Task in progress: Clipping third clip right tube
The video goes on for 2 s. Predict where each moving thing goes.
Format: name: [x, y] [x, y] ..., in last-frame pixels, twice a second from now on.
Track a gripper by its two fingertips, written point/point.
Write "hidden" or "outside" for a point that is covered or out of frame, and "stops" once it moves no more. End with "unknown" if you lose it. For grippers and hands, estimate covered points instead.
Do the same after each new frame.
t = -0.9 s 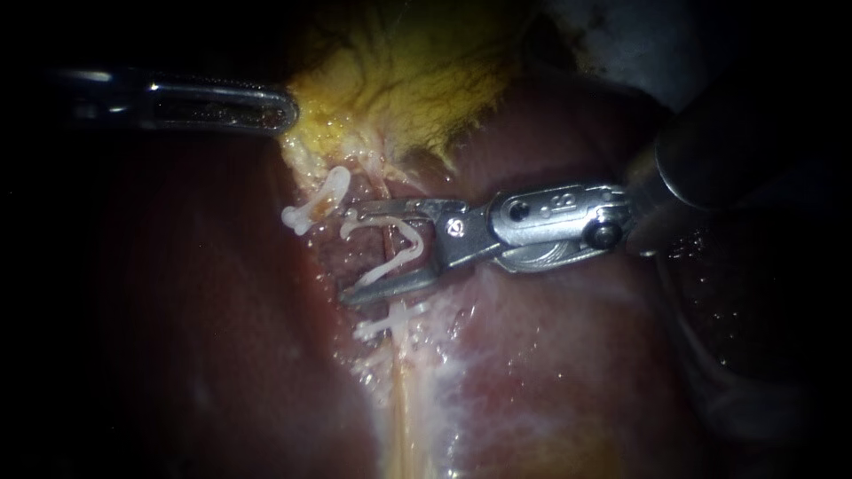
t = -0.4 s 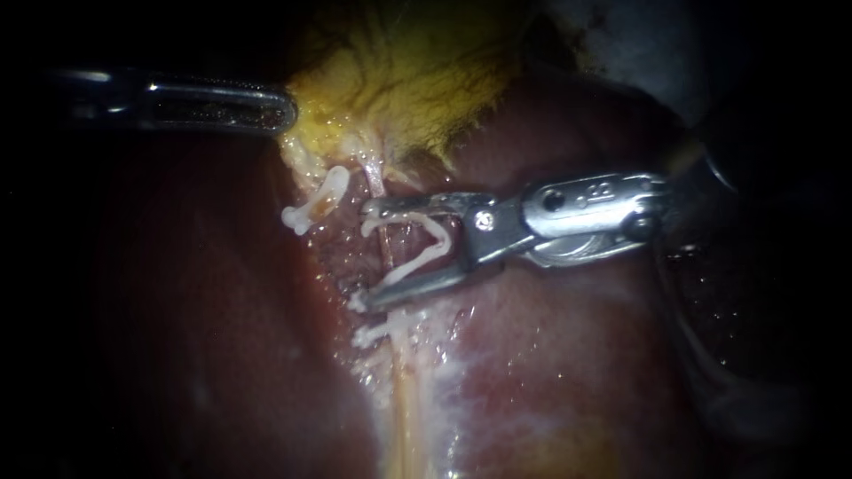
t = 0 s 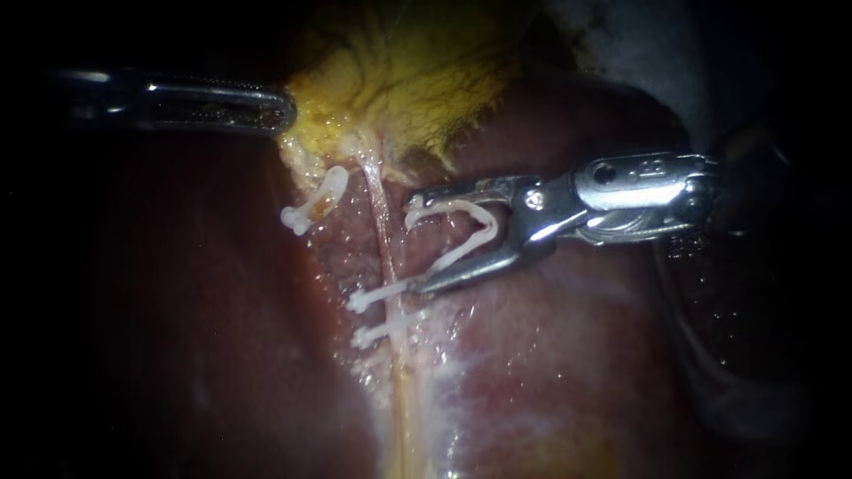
white surgical clip: [454, 236] [432, 240] [406, 232] [382, 221] [365, 221]
right gripper: [410, 201]/[409, 289] [392, 206]/[396, 285] [365, 213]/[376, 272] [340, 204]/[351, 253] [318, 216]/[328, 252]

